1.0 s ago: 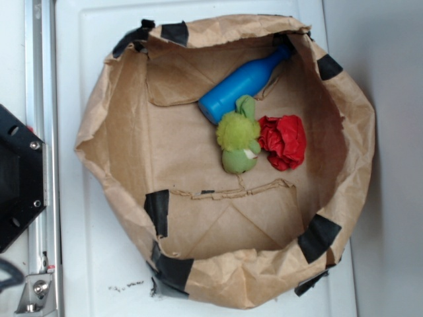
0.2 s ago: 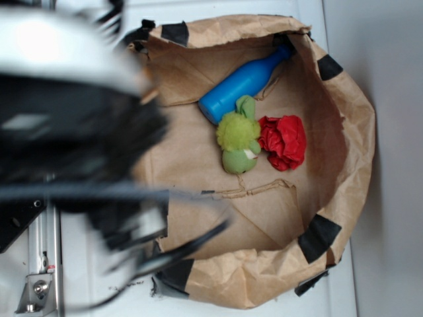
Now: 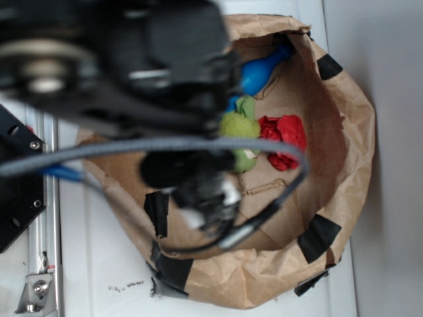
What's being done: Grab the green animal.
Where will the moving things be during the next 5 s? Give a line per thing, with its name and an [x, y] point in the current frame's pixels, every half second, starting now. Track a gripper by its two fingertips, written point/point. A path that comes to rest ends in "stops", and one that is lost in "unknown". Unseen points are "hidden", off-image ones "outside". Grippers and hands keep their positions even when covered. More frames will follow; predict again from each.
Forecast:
green plush animal: [239, 136] [239, 136] hidden hidden [239, 136] [240, 136] [244, 134] [247, 134] stops
red crumpled paper: [283, 141] [283, 141] [283, 141] [284, 141] [285, 140] [293, 137] [301, 135] hidden hidden hidden [302, 112]
black robot gripper: [202, 185]/[178, 102] [220, 173]/[191, 108] [246, 162]/[215, 112] [255, 156]/[224, 110] [264, 151]/[233, 107] [273, 147]/[242, 106] [285, 141]/[253, 104] [288, 137]/[256, 101] [284, 135]/[251, 99] [278, 145]/[242, 108] [264, 165]/[223, 137]

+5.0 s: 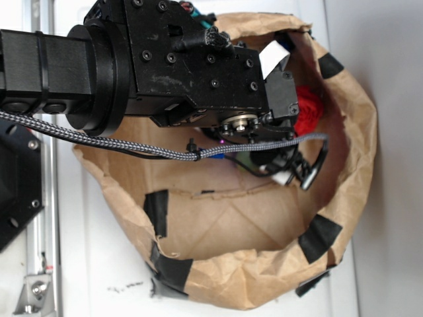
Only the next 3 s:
green plush animal: [248, 136] hidden hidden [256, 111] [256, 111] [248, 118] [240, 137]
red crumpled paper: [302, 112] [302, 112] [304, 107] [307, 99] hidden hidden [301, 100]
black robot gripper: [264, 165]/[223, 137] [252, 174]/[218, 149] [257, 164]/[224, 142] [262, 143]/[232, 123] [260, 137]/[236, 120] [249, 140]/[229, 122] [229, 161]/[215, 135]

